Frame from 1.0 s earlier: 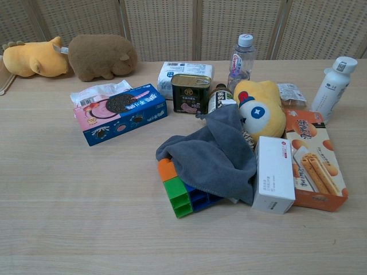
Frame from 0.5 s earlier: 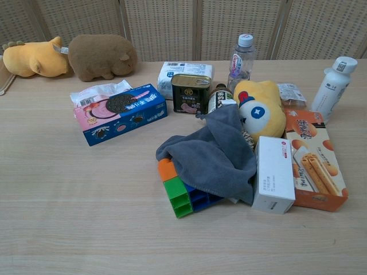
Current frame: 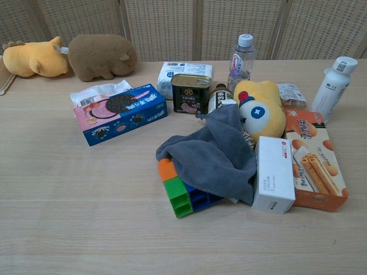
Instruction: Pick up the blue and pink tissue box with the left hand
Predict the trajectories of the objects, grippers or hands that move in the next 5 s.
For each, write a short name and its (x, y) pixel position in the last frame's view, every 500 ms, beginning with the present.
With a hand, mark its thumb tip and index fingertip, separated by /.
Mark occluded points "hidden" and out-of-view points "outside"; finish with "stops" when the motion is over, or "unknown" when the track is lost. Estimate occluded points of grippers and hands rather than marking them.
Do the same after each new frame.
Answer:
blue and pink Oreo box: (120, 114) (120, 114) (120, 114) (122, 114) (130, 118) (138, 127) (138, 127) (138, 127) (138, 127) (137, 124) (131, 104)
five-fingered robot hand: outside (42, 115)/(65, 72) (110, 109)/(118, 79) (130, 107)/(132, 83) (135, 113)/(138, 89) (138, 121)/(145, 93) (130, 125)/(139, 92) (129, 132)/(137, 95) (133, 140)/(139, 99) (136, 140)/(138, 98) (132, 117)/(131, 79)

